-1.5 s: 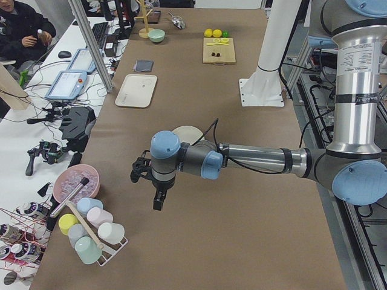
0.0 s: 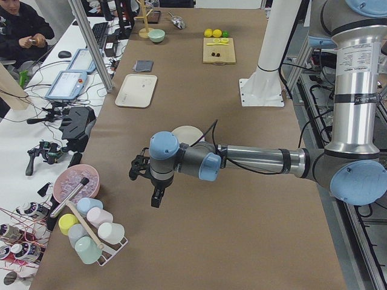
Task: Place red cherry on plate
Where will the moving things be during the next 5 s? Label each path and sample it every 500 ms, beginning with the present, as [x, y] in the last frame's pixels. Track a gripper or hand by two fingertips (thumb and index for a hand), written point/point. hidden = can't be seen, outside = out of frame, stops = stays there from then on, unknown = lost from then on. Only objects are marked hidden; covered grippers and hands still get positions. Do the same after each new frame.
round cream plate: [186, 140] [186, 140] [186, 140] [186, 140] [186, 140] [186, 140] [182, 132] [177, 121] [172, 110] [170, 96] [175, 89]
hand on the left: [31, 38]/[33, 42] [32, 35]/[34, 37] [32, 32]/[34, 32] [32, 33]/[33, 34] [31, 36]/[32, 38] [30, 38]/[31, 41] [36, 35]/[38, 38] [45, 31]/[47, 33] [53, 27]/[56, 28] [66, 22]/[69, 21] [71, 19]/[75, 18]
hand on the right: [34, 37]/[33, 41] [35, 35]/[34, 38] [36, 33]/[34, 36] outside outside outside outside outside [50, 19]/[53, 22] [60, 15]/[63, 17] [65, 12]/[69, 14]
robot's left gripper: [157, 204]/[164, 183] [160, 198]/[167, 178] [159, 192]/[166, 172] [159, 168]/[163, 151] [172, 157]/[173, 141] [180, 156]/[182, 142] [182, 155]/[183, 146] [182, 151]/[182, 150] [174, 133]/[174, 133] [170, 107]/[170, 106] [182, 95]/[182, 94]

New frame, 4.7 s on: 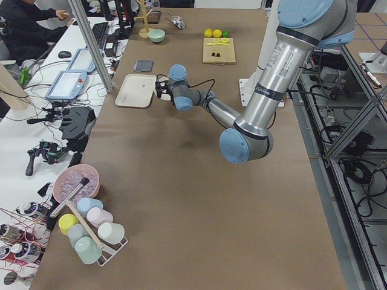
round cream plate: [170, 90] [178, 89] [186, 88] [190, 87] stops
dark red cherry: [213, 54] [213, 54] [213, 54] [213, 54] [213, 54] [213, 54] [213, 54] [213, 54] [212, 53] [209, 53] [201, 64]
dark red cherry: [218, 55] [218, 55] [218, 55] [218, 55] [218, 55] [218, 55] [218, 55] [218, 55] [216, 54] [214, 54] [205, 65]
hand on the left: [71, 20]/[75, 18] [71, 18]/[75, 17] [70, 16]/[75, 16] [62, 19]/[67, 21] [46, 27]/[50, 30] [39, 30]/[44, 34] [40, 29]/[44, 32] [40, 28]/[44, 30] [38, 28]/[43, 31] [36, 30]/[41, 32] [38, 35]/[43, 38]
hand on the right: [65, 13]/[69, 14] [65, 12]/[70, 14] [66, 11]/[70, 13] [60, 17]/[63, 20] [47, 29]/[49, 33] [41, 33]/[43, 37] [42, 30]/[44, 35] [42, 28]/[45, 32] [52, 18]/[56, 21] [64, 8]/[69, 10] [72, 17]/[76, 16]
robot's left gripper: [174, 100]/[173, 99] [188, 96]/[188, 95] [191, 97]/[191, 96] [178, 102]/[177, 90] [157, 109]/[161, 98] [152, 115]/[157, 104] [152, 114]/[157, 103] [152, 114]/[158, 103] [152, 114]/[158, 103] [151, 114]/[157, 103] [146, 118]/[151, 107]
robot's right gripper: [193, 4]/[192, 1] [193, 5]/[192, 1] [192, 7]/[191, 3] [191, 16]/[191, 12] [197, 36]/[198, 31] [205, 50]/[206, 45] [211, 55]/[212, 49] [213, 56]/[214, 51] [212, 54]/[212, 53] [209, 51]/[209, 51] [199, 63]/[199, 63]

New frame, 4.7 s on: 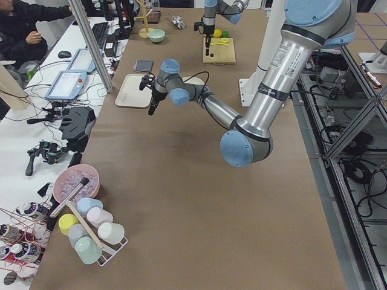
dark red cherry: [207, 54] [196, 70] [189, 81] [186, 85] stops
dark red cherry: [212, 55] [201, 71] [194, 82] [191, 86] stops
hand on the left: [37, 33]/[41, 36] [39, 36]/[44, 39] [39, 39]/[44, 42] [39, 39]/[43, 42] [41, 38]/[46, 40] [47, 34]/[54, 37] [46, 35]/[53, 37] [40, 38]/[46, 40] stops
hand on the right: [72, 9]/[76, 11] [72, 22]/[77, 19] [62, 23]/[65, 24] [52, 27]/[53, 30] [47, 29]/[47, 33] [46, 29]/[48, 32] [44, 31]/[47, 34] [41, 35]/[44, 38] stops
robot's left gripper: [149, 115]/[155, 104] [144, 120]/[149, 108] [139, 123]/[145, 112] [138, 124]/[144, 114] [140, 130]/[147, 118] [135, 153]/[143, 138] [130, 178]/[140, 160] [139, 198]/[148, 179] [148, 208]/[156, 188] stops
robot's right gripper: [205, 54]/[205, 54] [195, 68]/[195, 68] [187, 80]/[187, 79] [184, 83]/[185, 81] [183, 74]/[185, 68] [181, 47]/[183, 40] [180, 25]/[180, 19] [187, 12]/[187, 7] [193, 6]/[194, 2] stops

